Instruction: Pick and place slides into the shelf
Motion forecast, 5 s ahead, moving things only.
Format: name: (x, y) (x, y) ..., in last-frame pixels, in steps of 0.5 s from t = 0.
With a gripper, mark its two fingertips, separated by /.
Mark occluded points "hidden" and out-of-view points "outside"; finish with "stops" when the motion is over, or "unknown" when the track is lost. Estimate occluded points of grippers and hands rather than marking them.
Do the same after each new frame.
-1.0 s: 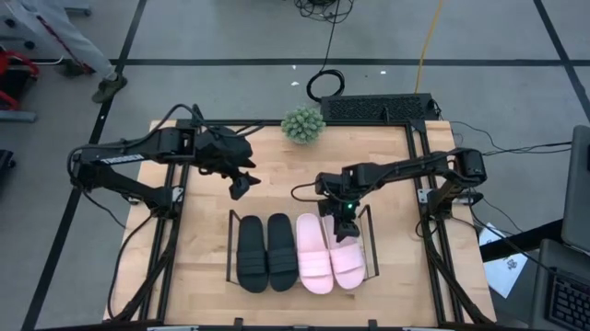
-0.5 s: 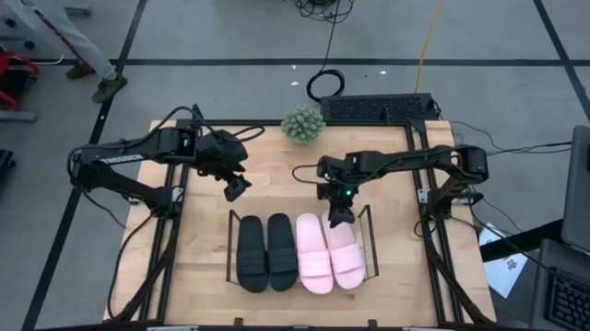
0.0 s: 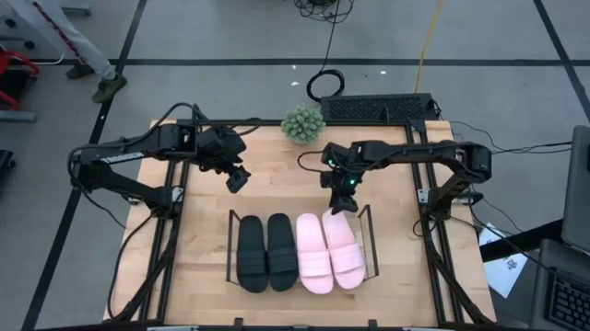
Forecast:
robot's left gripper: (242, 162)/(250, 175) (234, 161)/(243, 173) (227, 137)/(239, 147) (195, 127)/(201, 138) (154, 145)/(155, 157) (146, 156)/(149, 166) (152, 174)/(154, 183) (161, 181)/(165, 190) (174, 186)/(178, 198) (146, 171)/(150, 183) (120, 159)/(122, 170)
robot's right gripper: (330, 214)/(329, 207) (333, 196)/(334, 189) (340, 166)/(341, 159) (372, 139)/(372, 135) (391, 128)/(391, 127) (401, 143)/(401, 142) (390, 164)/(390, 164) (384, 166)/(384, 166) (393, 166)/(393, 165) stops

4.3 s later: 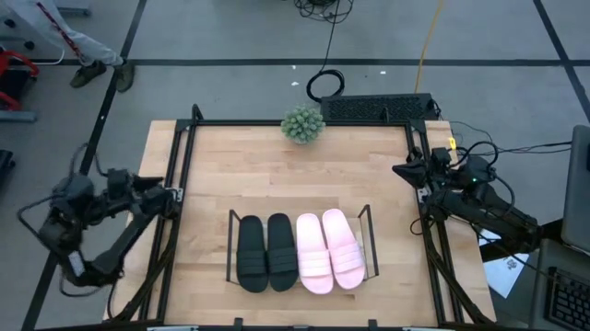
robot's left gripper: (168, 181)/(173, 193) (112, 158)/(111, 170) (90, 144)/(87, 155) (146, 157)/(145, 173) (191, 165)/(188, 179) (215, 175)/(208, 189) (223, 180)/(219, 194) (225, 180)/(223, 195) (229, 183)/(226, 197) (233, 191)/(230, 203) (233, 192)/(230, 204)
robot's right gripper: (394, 167)/(394, 167) (394, 169)/(394, 168) (395, 167)/(395, 167) (395, 164)/(395, 164) (395, 164)/(395, 164) (395, 165)/(395, 165) (393, 168)/(393, 167) (393, 171)/(393, 171) (381, 175)/(381, 175) stops

